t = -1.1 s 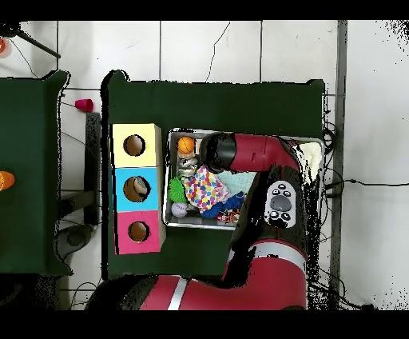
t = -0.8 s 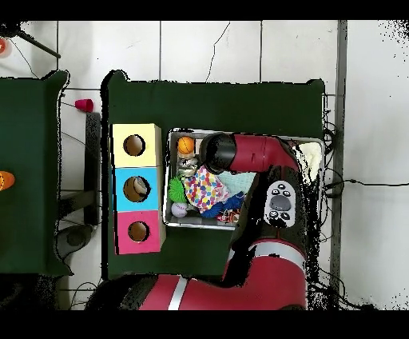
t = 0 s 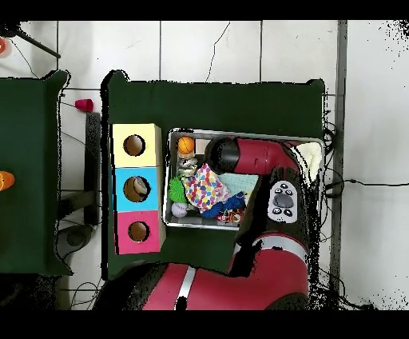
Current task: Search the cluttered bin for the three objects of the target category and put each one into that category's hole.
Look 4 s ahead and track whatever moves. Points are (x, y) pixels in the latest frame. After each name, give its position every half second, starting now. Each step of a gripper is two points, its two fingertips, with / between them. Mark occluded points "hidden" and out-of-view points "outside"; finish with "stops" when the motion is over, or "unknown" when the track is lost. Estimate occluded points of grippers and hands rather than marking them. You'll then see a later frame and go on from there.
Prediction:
bright green plastic toy: hidden hidden hidden hidden hidden hidden (5, 305) (12, 302) (20, 299)
gripper: (238, 150)/(245, 160) (239, 148)/(246, 158) (240, 147)/(247, 157) (245, 142)/(253, 151) stops

